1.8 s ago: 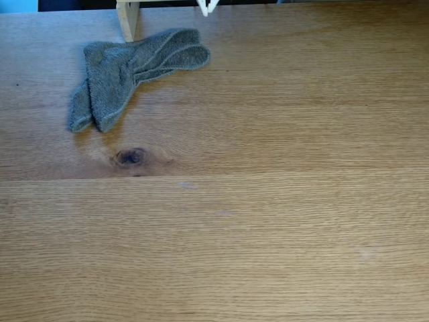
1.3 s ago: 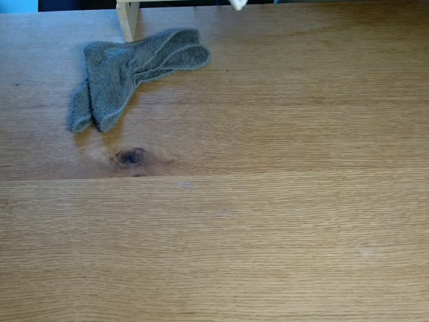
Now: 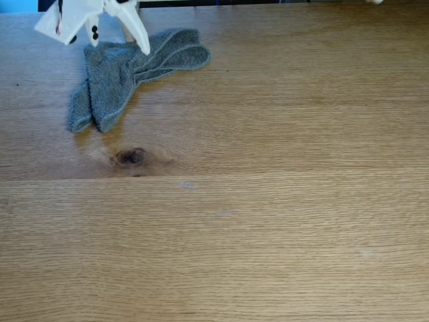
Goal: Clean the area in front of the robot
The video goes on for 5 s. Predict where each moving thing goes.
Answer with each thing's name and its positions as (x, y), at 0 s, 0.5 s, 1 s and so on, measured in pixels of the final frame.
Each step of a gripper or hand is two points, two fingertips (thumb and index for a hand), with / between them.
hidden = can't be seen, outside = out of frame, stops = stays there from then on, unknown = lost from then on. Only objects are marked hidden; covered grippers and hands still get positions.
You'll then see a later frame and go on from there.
gray cloth: (127, 72) (127, 72) (116, 72) (113, 72) (113, 72) (112, 74) (109, 77) (107, 80) (130, 69) (166, 69) (244, 119)
white robot gripper: (95, 46)/(147, 54) (94, 65)/(138, 76) (77, 58)/(93, 64) (54, 42)/(60, 41) (63, 30)/(100, 32) (77, 32)/(128, 37) (84, 54)/(113, 57) (88, 71)/(102, 74) (99, 49)/(125, 53) (126, 44)/(160, 45) (208, 107)/(231, 93)
human hand: outside (349, 3)/(345, 12) outside outside outside outside outside (359, 4)/(353, 20) outside outside outside

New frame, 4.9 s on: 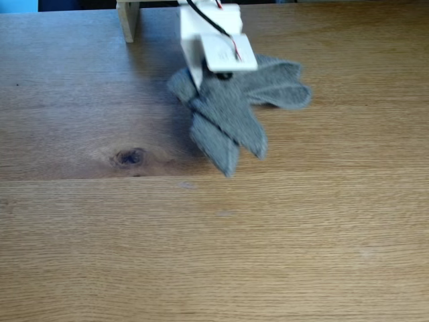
gray cloth: (236, 104) (258, 163) (248, 200) (266, 196) (285, 193) (269, 198) (209, 190) (223, 193) (257, 201) (255, 205) (202, 208)
white robot gripper: (199, 92)/(224, 79) (222, 155)/(243, 137) (211, 197)/(234, 173) (232, 193)/(254, 168) (253, 189)/(274, 162) (233, 198)/(256, 170) (175, 185)/(199, 168) (188, 188)/(212, 169) (221, 197)/(244, 171) (223, 202)/(242, 173) (168, 201)/(195, 178)

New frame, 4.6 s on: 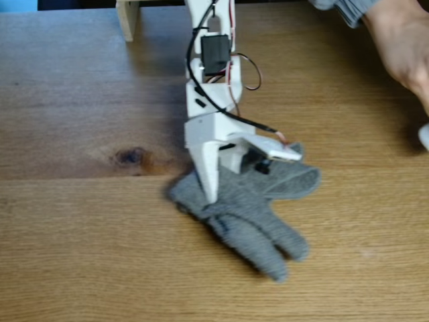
gray cloth: (245, 207) (192, 208) (170, 156) (149, 104) (127, 52) (132, 74) (133, 76) (133, 81) (161, 90) (230, 123) (272, 180)
white robot gripper: (212, 203)/(234, 175) (157, 201)/(185, 179) (135, 146)/(160, 131) (114, 91)/(135, 84) (92, 37)/(111, 36) (111, 66)/(129, 66) (109, 69)/(140, 70) (112, 71)/(141, 72) (139, 72)/(157, 67) (196, 103)/(218, 90) (235, 169)/(255, 148)
human hand: (428, 97)/(428, 117) outside outside outside outside (386, 4)/(377, 11) (381, 17)/(372, 17) (398, 17)/(388, 17) (426, 5)/(419, 11) outside outside

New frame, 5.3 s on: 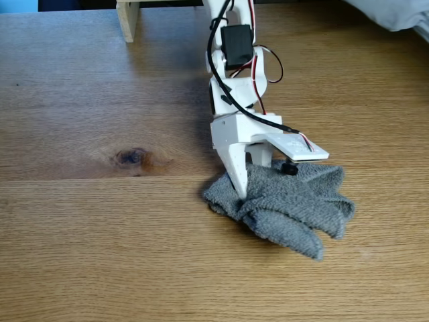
gray cloth: (284, 203) (213, 216) (219, 216) (230, 214) (241, 212) (170, 183) (89, 85) (82, 74) (119, 75) (124, 78) (124, 78)
white robot gripper: (243, 199)/(264, 172) (175, 205)/(204, 182) (181, 206)/(207, 182) (191, 207)/(215, 182) (201, 208)/(223, 181) (149, 166)/(169, 158) (69, 67)/(87, 68) (67, 57)/(84, 57) (95, 57)/(121, 62) (121, 47)/(155, 55) (204, 24)/(209, 20)
human hand: outside (428, 84)/(428, 111) (428, 89)/(428, 113) (428, 95)/(428, 115) (428, 100)/(428, 117) outside outside outside (380, 1)/(370, 5) outside outside

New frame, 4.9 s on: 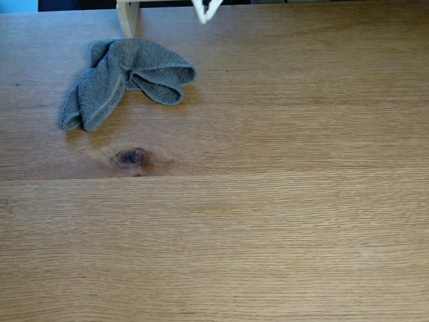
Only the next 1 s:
white robot gripper: (203, 23)/(208, 19) (209, 27)/(214, 23) (218, 16)/(222, 12)

